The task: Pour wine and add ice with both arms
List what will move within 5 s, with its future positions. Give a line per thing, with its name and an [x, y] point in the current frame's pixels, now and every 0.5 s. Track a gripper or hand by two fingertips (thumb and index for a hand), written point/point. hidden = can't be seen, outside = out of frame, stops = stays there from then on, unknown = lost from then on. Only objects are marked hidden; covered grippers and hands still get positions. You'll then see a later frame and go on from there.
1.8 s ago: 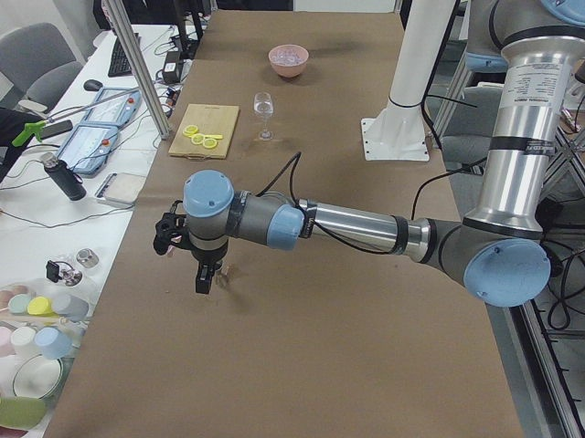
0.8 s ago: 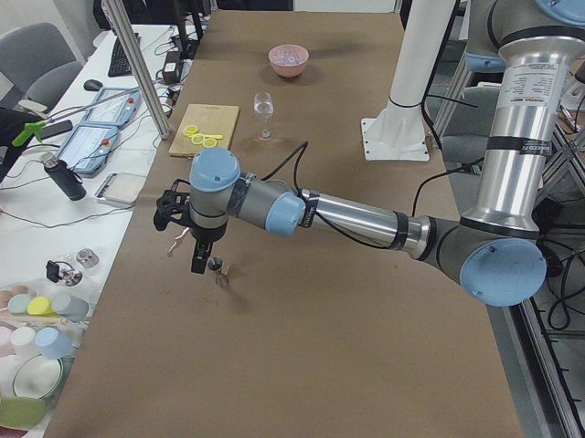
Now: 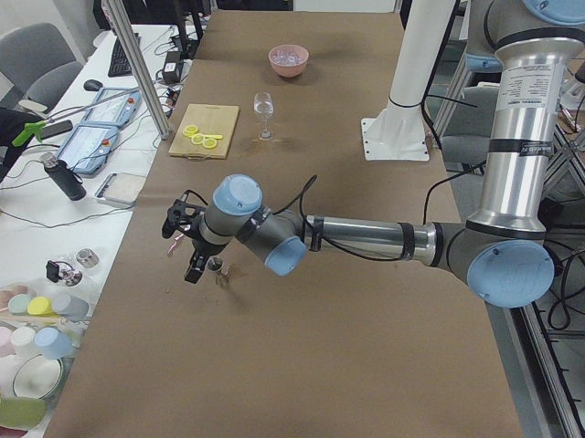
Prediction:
robot's left gripper: [189, 276]/[201, 247] [193, 290]/[204, 262] [201, 282]/[212, 256] [207, 280]/[217, 255] [211, 283]/[222, 258] [215, 281]/[227, 258] [214, 282]/[225, 259] [213, 280]/[223, 261] [214, 282]/[222, 266] [214, 280]/[221, 267] [214, 277]/[219, 268]
robot's right gripper: [286, 7]/outside [285, 19]/[288, 11] [280, 32]/[283, 23] [277, 42]/[279, 32] [281, 47]/[283, 37] [284, 54]/[286, 45] [285, 59]/[286, 50] [286, 60]/[287, 50] [287, 61]/[288, 51] stops

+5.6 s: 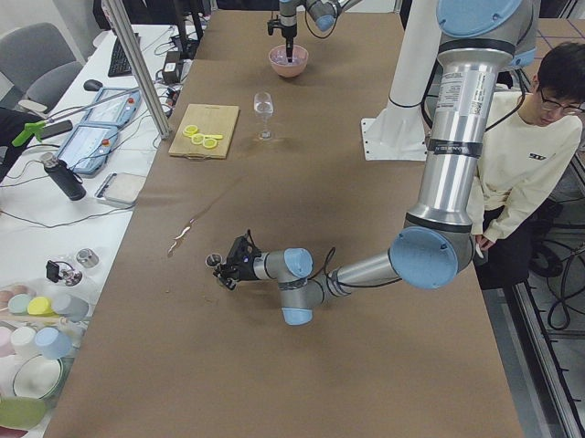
steel jigger: [218, 269] [204, 258] [191, 246] [181, 207] [193, 172] [211, 142] [232, 118] [242, 106] [251, 96] [255, 92] [256, 92]
clear ice cube: [289, 60] [289, 60] [289, 60] [289, 60] [288, 60] [286, 56] [282, 49] [278, 46] [275, 42] stops
hand on the left: [478, 243]/[477, 249] [483, 229]/[482, 235] [487, 215]/[486, 221] stops
hand on the right: [482, 241]/[482, 249] [486, 228]/[486, 236] [491, 215]/[491, 223] stops
robot's left gripper: [215, 274]/[218, 269] [209, 268]/[212, 263] [189, 254]/[191, 249] [178, 216]/[180, 211] [189, 181]/[192, 177] [209, 141]/[212, 139] [229, 122]/[231, 121] [241, 109]/[243, 108] [248, 100]/[250, 100] [254, 94]/[256, 95] [254, 97]/[256, 97]
robot's right gripper: [290, 63]/[290, 56] [290, 63]/[290, 57] [290, 63]/[290, 58] [290, 63]/[290, 59] [289, 64]/[289, 60] [287, 60]/[287, 57] [283, 53]/[284, 50] [279, 50]/[279, 47] [275, 49]/[276, 46] stops

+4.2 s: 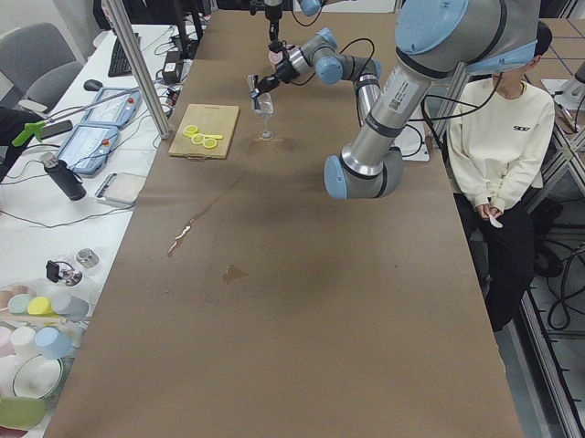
steel jigger: [254, 92] [256, 92] [257, 92] [256, 94] [256, 95] [259, 97] stops
hand on the left: [489, 212]/[488, 219] [489, 212]/[488, 219] [489, 212]/[488, 219] [488, 211]/[488, 219] [487, 210]/[486, 218] [483, 208]/[482, 215] [479, 206]/[478, 213] [476, 204]/[475, 211] stops
hand on the right: [491, 212]/[493, 218] [491, 212]/[492, 219] [491, 212]/[491, 219] [491, 211]/[491, 219] [494, 208]/[494, 216] [503, 201]/[503, 208] [512, 194]/[511, 200] [519, 188]/[519, 194] [523, 186]/[524, 191] [525, 183]/[527, 189] [526, 174]/[528, 181]
robot's left gripper: [251, 98]/[253, 98] [255, 94]/[256, 95] [254, 98]/[256, 99] [253, 100]/[255, 101] [251, 103]/[253, 105] [256, 106]/[258, 108] [262, 103]/[263, 105] stops

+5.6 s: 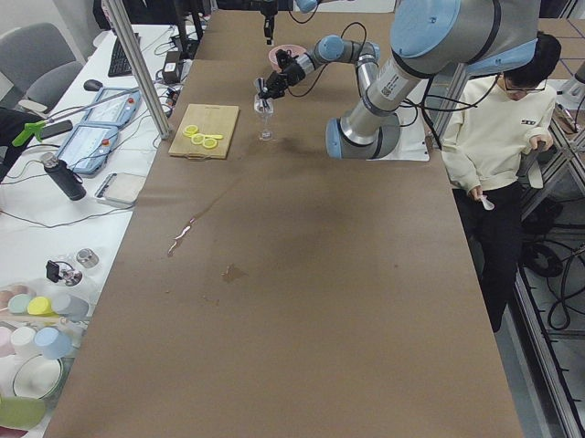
steel jigger: [262, 93] [256, 92] [244, 104] [218, 145] [207, 188] [206, 224] [208, 239] [210, 254] [212, 265] [214, 271] [216, 278]
clear ice cube: [269, 42] [268, 42] [267, 44] [266, 50] [263, 59] [258, 69] [256, 76] [254, 84] [254, 90] [256, 93] [259, 96]
hand on the left: [482, 193]/[479, 200] [487, 190]/[484, 197] [496, 189]/[494, 196] [516, 194]/[513, 200] [506, 183]/[504, 191] [489, 169]/[488, 176] [497, 164]/[497, 171] [505, 159]/[506, 165] [509, 155]/[511, 161] stops
hand on the right: [535, 146]/[544, 150] [520, 166]/[527, 172] [513, 173]/[516, 180] [524, 154]/[516, 160] [518, 154]/[510, 160] [508, 162]/[502, 167] [510, 158]/[504, 163] [512, 155]/[506, 160] [513, 152]/[507, 157] stops
robot's left gripper: [259, 98]/[260, 101] [260, 91]/[261, 92] [240, 107]/[242, 107] [215, 145]/[217, 144] [201, 198]/[203, 195] [206, 233]/[208, 229] [210, 256]/[212, 251] [208, 262]/[210, 256] [208, 276]/[209, 270] [209, 284]/[211, 278] [214, 285]/[216, 280]
robot's right gripper: [269, 46]/[270, 43] [267, 45]/[268, 42] [267, 49]/[269, 46] [267, 55]/[269, 52] [262, 63]/[265, 60] [256, 72]/[259, 68] [250, 79]/[253, 75] [249, 87]/[253, 83] [253, 95]/[256, 91] [256, 98]/[259, 94] [257, 98]/[260, 94]

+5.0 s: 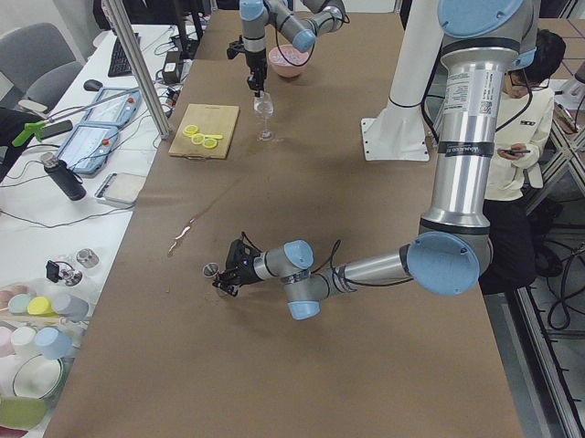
clear ice cube: [259, 96] [261, 102] [262, 107] stops
hand on the left: [508, 152]/[513, 158] [513, 155]/[517, 160] [517, 157]/[522, 162] [496, 175]/[498, 181] [466, 197]/[463, 203] stops
hand on the right: [514, 149]/[508, 154] [518, 151]/[513, 156] [522, 153]/[517, 159] [524, 154]/[519, 160] outside [513, 147]/[509, 153] outside outside outside outside outside
robot's left gripper: [214, 285]/[216, 279] [216, 284]/[217, 278] [216, 286]/[221, 272] [233, 292]/[240, 271] [263, 311]/[269, 287] [265, 316]/[268, 289] [242, 298]/[245, 270] [226, 287]/[229, 260] [223, 294]/[228, 262] [219, 296]/[223, 263] [211, 301]/[216, 268]
robot's right gripper: [257, 98]/[260, 94] [257, 99]/[260, 94] [254, 99]/[261, 90] [244, 88]/[251, 78] [234, 66]/[239, 56] [230, 44]/[233, 35] [243, 31]/[244, 22] [262, 16]/[262, 9] [274, 6]/outside [280, 2]/outside [281, 2]/outside

